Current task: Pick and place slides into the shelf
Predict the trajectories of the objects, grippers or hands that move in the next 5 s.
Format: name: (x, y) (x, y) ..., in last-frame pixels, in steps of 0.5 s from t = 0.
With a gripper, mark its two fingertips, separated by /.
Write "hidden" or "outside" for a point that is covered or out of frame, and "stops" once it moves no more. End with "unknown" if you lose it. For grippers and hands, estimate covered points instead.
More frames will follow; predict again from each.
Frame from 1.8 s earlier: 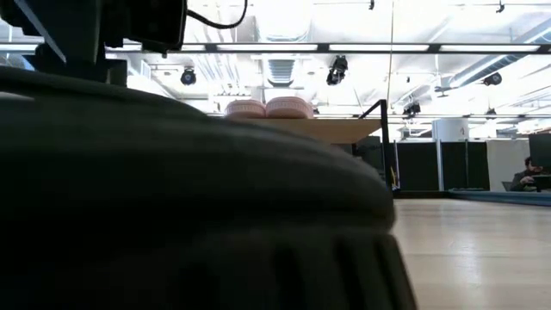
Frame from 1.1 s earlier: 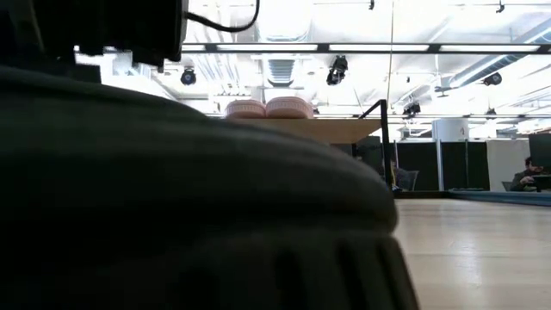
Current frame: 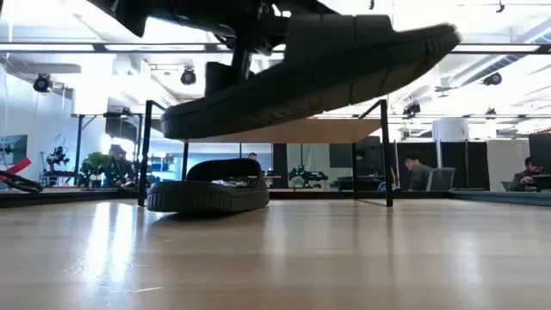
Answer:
black slide sandal: (312, 82) (320, 130) (344, 113) (333, 128) (340, 188) (340, 188) (340, 188) (342, 188) (348, 189) (342, 188) (322, 186)
robot's left gripper: (337, 24)/(337, 24) (355, 87)/(359, 72) (367, 60)/(376, 7) (361, 88)/(370, 47) (318, 149)/(335, 101) (259, 43)/outside (193, 69)/(183, 35) (178, 58)/(164, 17) (182, 61)/(171, 23) stops
robot's right gripper: outside outside outside outside outside outside (364, 72)/(364, 72) (325, 132)/(325, 132) (463, 144)/(463, 144) (453, 189)/(453, 189) (413, 194)/(413, 194)

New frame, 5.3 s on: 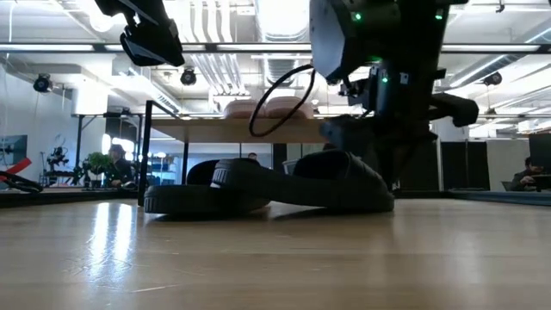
black slide sandal: (305, 183) (305, 183) (313, 186) (325, 188) (345, 189) (339, 189) (324, 189) (320, 189) (318, 189) (315, 189) (304, 189)
robot's left gripper: (182, 61)/(172, 22) (182, 64)/(171, 26) (183, 63)/(173, 25) (185, 64)/(175, 27) (186, 62)/(177, 24) (186, 59)/(177, 20) (183, 61)/(175, 22) (159, 73)/(147, 33) (127, 104)/(115, 65) (123, 107)/(112, 69) (123, 107)/(120, 70)
robot's right gripper: (389, 181)/(389, 181) (355, 148)/(355, 148) (324, 188)/(324, 188) (384, 183)/(384, 183) (427, 153)/(427, 153) (391, 191)/(391, 191) (337, 162)/(337, 162) (399, 180)/(399, 180) (364, 186)/(364, 186) (339, 179)/(339, 179) (351, 209)/(351, 209)

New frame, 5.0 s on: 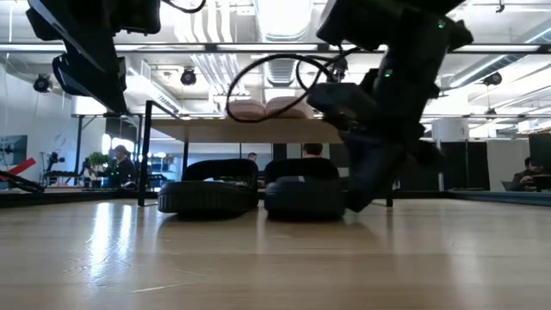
black slide sandal: (304, 189) (300, 189) (290, 189) (284, 189) stops
robot's left gripper: (123, 107)/(120, 70) (104, 122)/(100, 86) (96, 151)/(96, 119) (109, 174)/(123, 152) (136, 184)/(141, 180) (156, 187)/(156, 187) (186, 180)/(186, 180) (206, 186)/(206, 186) (221, 178)/(221, 178) (204, 147)/(204, 147) (166, 190)/(165, 190)
robot's right gripper: (351, 209)/(351, 209) (356, 199)/(356, 199) (333, 196)/(333, 196) (352, 189)/(352, 189) (376, 155)/(376, 155) (373, 148)/(373, 148) (374, 149)/(374, 149) (377, 150)/(377, 150) (376, 152)/(376, 152) (379, 153)/(379, 153) (386, 156)/(386, 156)

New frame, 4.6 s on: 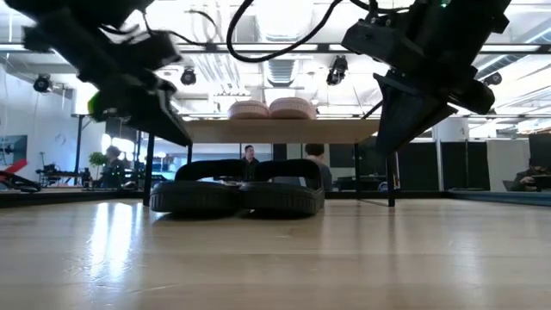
black slide sandal: (283, 189) (283, 189) (286, 189) (300, 189) (303, 189) stops
black slide sandal: (201, 189) (203, 190) (208, 190) (226, 189) stops
robot's left gripper: (191, 142)/(191, 142) (171, 190)/(171, 191) (187, 192)/(187, 193) (193, 174)/(193, 174) (174, 143)/(174, 143) (159, 157)/(159, 157) (162, 153)/(162, 152) (165, 150)/(165, 149) (164, 150)/(164, 150) (164, 150)/(164, 150) (178, 155)/(178, 155)
robot's right gripper: (381, 154)/(381, 154) (387, 157)/(387, 157) (389, 158)/(389, 158) (393, 160)/(393, 160) (398, 190)/(398, 190) (358, 227)/(358, 227) (325, 213)/(325, 213) (313, 210)/(313, 210) (311, 211)/(311, 211) (319, 201)/(319, 201) (288, 129)/(288, 129)

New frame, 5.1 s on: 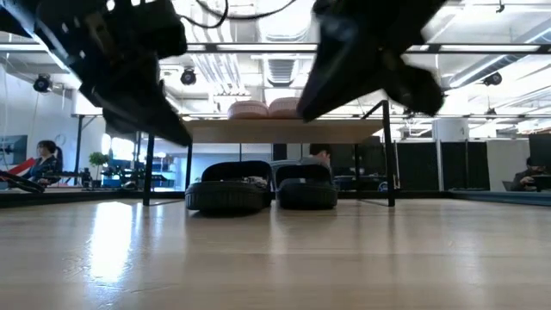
black slide sandal: (230, 189) (230, 189) (234, 188) (240, 188) stops
robot's left gripper: (190, 140)/(190, 139) (197, 166)/(196, 166) (213, 204)/(214, 204) (233, 198)/(234, 198) (239, 149)/(239, 149) (155, 93)/(155, 92) (135, 114)/(136, 113) (144, 122)/(145, 122) (200, 189)/(200, 189) (233, 190)/(234, 190) (236, 119)/(236, 118)
robot's right gripper: (303, 116)/(303, 116) (433, 65)/(433, 65) (459, 97)/(459, 97) (431, 104)/(431, 104) (394, 116)/(394, 116) (342, 171)/(342, 171) (315, 180)/(315, 180) (307, 179)/(307, 179) (360, 102)/(360, 102) (371, 87)/(371, 87) (364, 67)/(364, 67)

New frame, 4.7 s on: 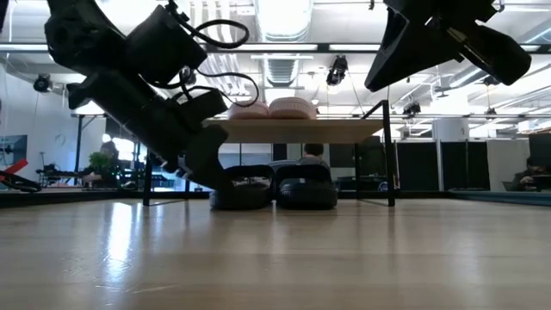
wooden shelf with black metal frame: (269, 142) (269, 142) (269, 142) (273, 142) (278, 143) (284, 143) stops
robot's left gripper: (234, 192)/(235, 192) outside outside (145, 44)/(145, 43) (127, 42)/(127, 41) (127, 47)/(127, 45) (129, 49)/(129, 48) (129, 51)/(128, 50) (126, 68)/(125, 67) (128, 84)/(128, 83) (138, 89)/(137, 88)
robot's right gripper: (371, 88)/(371, 88) (289, 20)/(289, 20) (273, 54)/(273, 54) (334, 79)/(334, 79) (368, 63)/(368, 63) (387, 58)/(387, 58) (403, 26)/(403, 26) (437, 23)/(437, 23) (448, 30)/(448, 30) (456, 32)/(456, 32) (465, 25)/(465, 25)

